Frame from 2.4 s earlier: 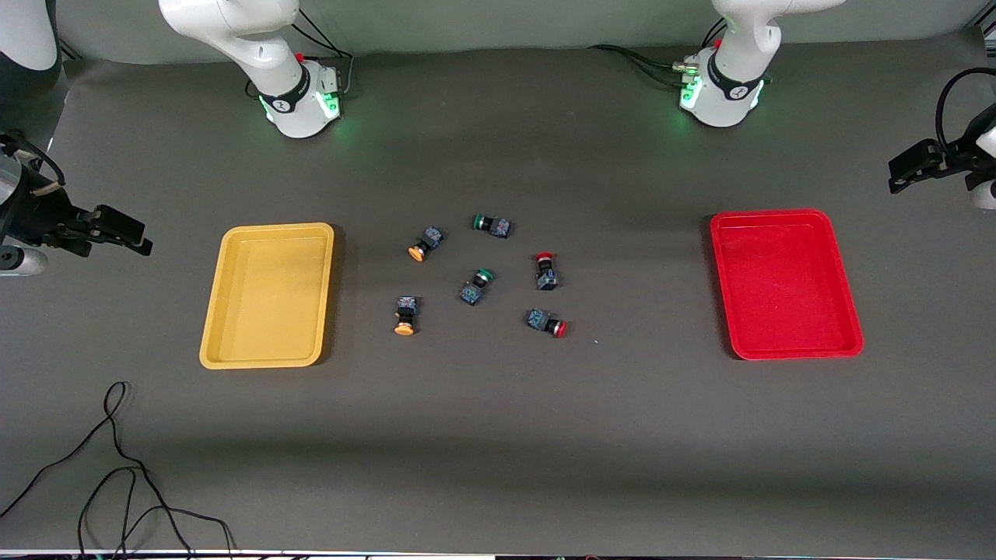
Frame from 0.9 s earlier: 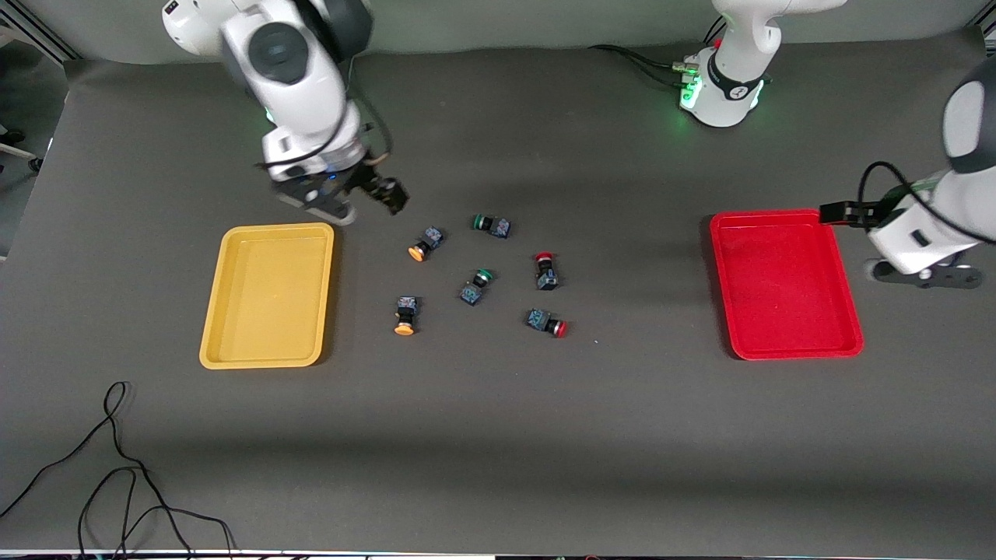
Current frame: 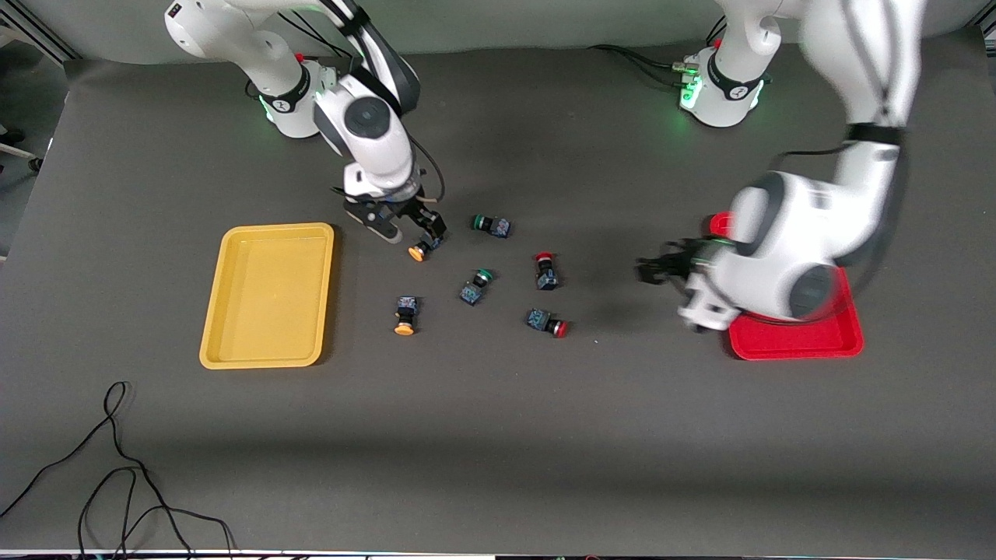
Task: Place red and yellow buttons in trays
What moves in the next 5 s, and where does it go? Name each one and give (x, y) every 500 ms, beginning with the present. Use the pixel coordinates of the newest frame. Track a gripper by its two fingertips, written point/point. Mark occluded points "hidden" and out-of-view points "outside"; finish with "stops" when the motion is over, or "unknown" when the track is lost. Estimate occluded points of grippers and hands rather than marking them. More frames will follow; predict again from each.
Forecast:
yellow push button: (425, 244) (425, 244) (425, 244) (379, 253) (335, 267) (305, 275) (289, 279) (290, 284) (291, 288) (283, 291) (269, 296)
red push button: (546, 271) (546, 271) (546, 271) (546, 271) (634, 258) (740, 246) (782, 230) (766, 228) (761, 234) hidden hidden
robot's left gripper: (638, 263)/(679, 245) (545, 276)/(575, 249) (532, 286)/(556, 261) (539, 278)/(549, 269) (690, 259)/(705, 253) (820, 243)/(837, 242) (776, 227)/(791, 227) (746, 224)/(776, 222) (764, 229)/(812, 225) (725, 250)/(776, 247) (613, 282)/(660, 271)
robot's right gripper: (403, 217)/(434, 238) (416, 231)/(443, 249) (425, 239)/(438, 248) (384, 240)/(400, 249) (309, 262)/(327, 267) (309, 262)/(327, 267) (287, 269)/(306, 272) (287, 270)/(306, 273) (287, 270)/(306, 273) (286, 278)/(305, 278) (203, 301)/(222, 300)

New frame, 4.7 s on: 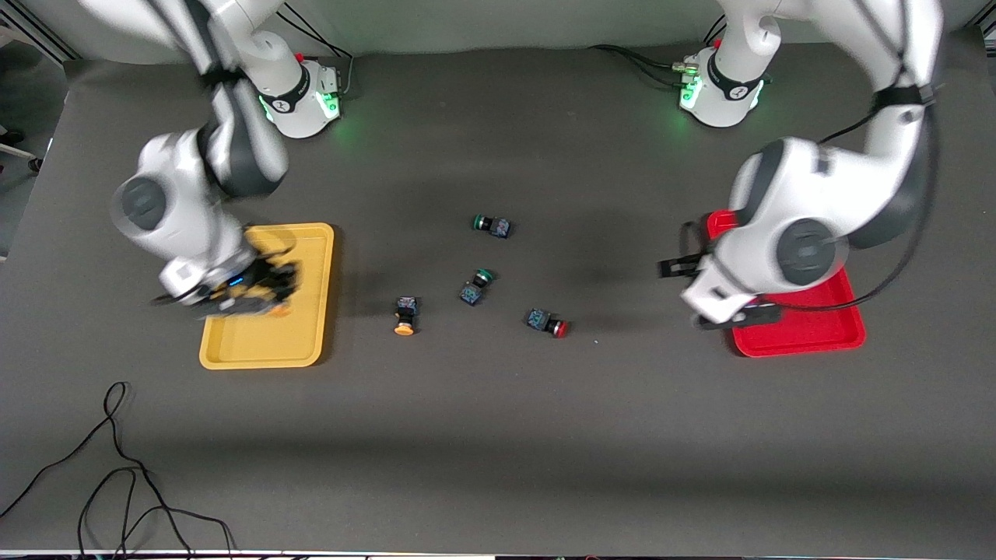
yellow push button: (275, 294) (262, 299) (248, 303) (240, 308) (247, 311) (247, 311) (247, 311) (247, 311) (247, 311) (247, 311) hidden
yellow push button: (406, 316) (406, 316) (406, 316) (406, 316) (406, 316) (406, 316) (406, 316) (406, 316) (401, 313) (331, 303) (296, 299)
robot's left gripper: (673, 269)/(723, 263) (583, 314)/(627, 295) (548, 333)/(587, 310) (546, 334)/(585, 312) (536, 329)/(572, 308) (533, 329)/(568, 308) (537, 331)/(565, 315) (549, 332)/(565, 322) (608, 336)/(628, 327) (659, 315)/(680, 309) (736, 300)/(758, 299)
robot's right gripper: (274, 288)/(293, 287) (210, 303)/(229, 301) (214, 302)/(233, 300) (239, 304)/(255, 301) (228, 313)/(262, 307) (253, 315)/(294, 312) (379, 300)/(418, 305) (389, 309)/(420, 316) (397, 309)/(415, 312) (310, 302)/(329, 300) (285, 298)/(302, 296)

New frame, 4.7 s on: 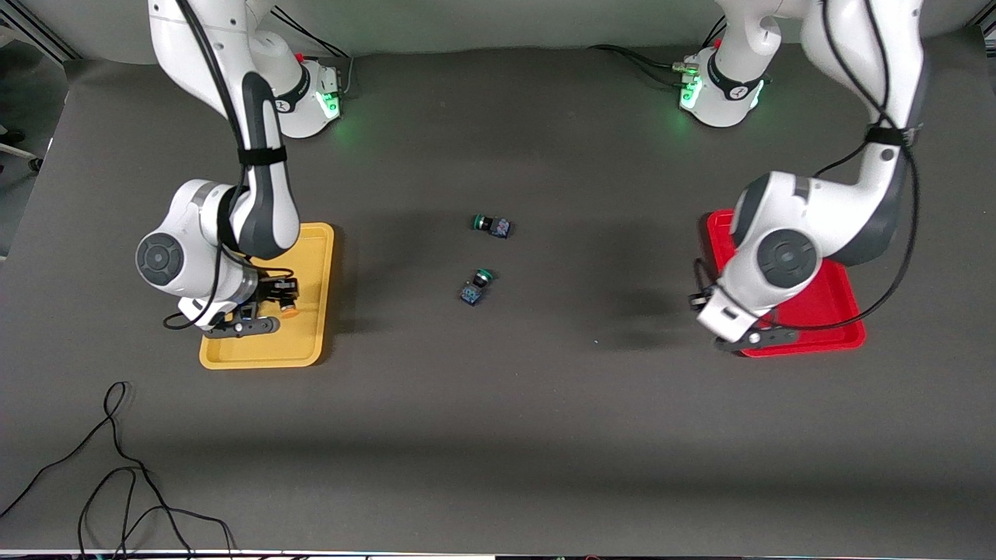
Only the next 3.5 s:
robot's left gripper: (707, 309)/(730, 305) (752, 291)/(772, 291) (757, 292)/(803, 291) (816, 260)/(873, 257) (874, 192)/(943, 186) (867, 197)/(936, 192) stops
robot's right gripper: (276, 298)/(295, 296) (289, 298)/(309, 297) (264, 308)/(303, 304) (227, 313)/(270, 307) (200, 307)/(251, 304) (170, 280)/(223, 281) (115, 255)/(168, 258) (95, 244)/(150, 245)

